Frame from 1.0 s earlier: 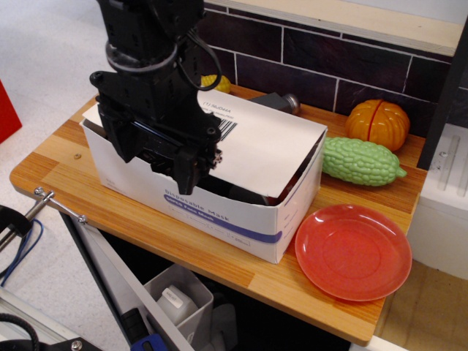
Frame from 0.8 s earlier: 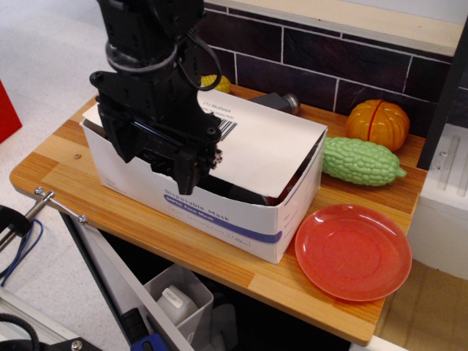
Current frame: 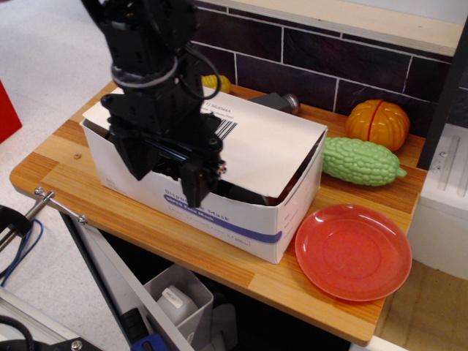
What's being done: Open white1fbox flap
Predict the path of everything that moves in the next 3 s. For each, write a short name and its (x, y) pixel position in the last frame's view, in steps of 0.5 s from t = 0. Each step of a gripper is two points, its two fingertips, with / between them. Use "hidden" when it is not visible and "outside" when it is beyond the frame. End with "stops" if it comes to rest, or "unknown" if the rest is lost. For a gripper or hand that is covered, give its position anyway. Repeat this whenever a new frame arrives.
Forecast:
white cardboard box flap: (208, 126) (208, 126) (208, 125) (207, 115) (209, 95) (224, 77) (238, 54)
black robot gripper: (139, 179)/(194, 207) (143, 186)/(195, 213) (147, 184)/(197, 206) (146, 161)/(195, 183) (140, 120)/(191, 147) (137, 80)/(184, 110) (167, 45)/(204, 76)

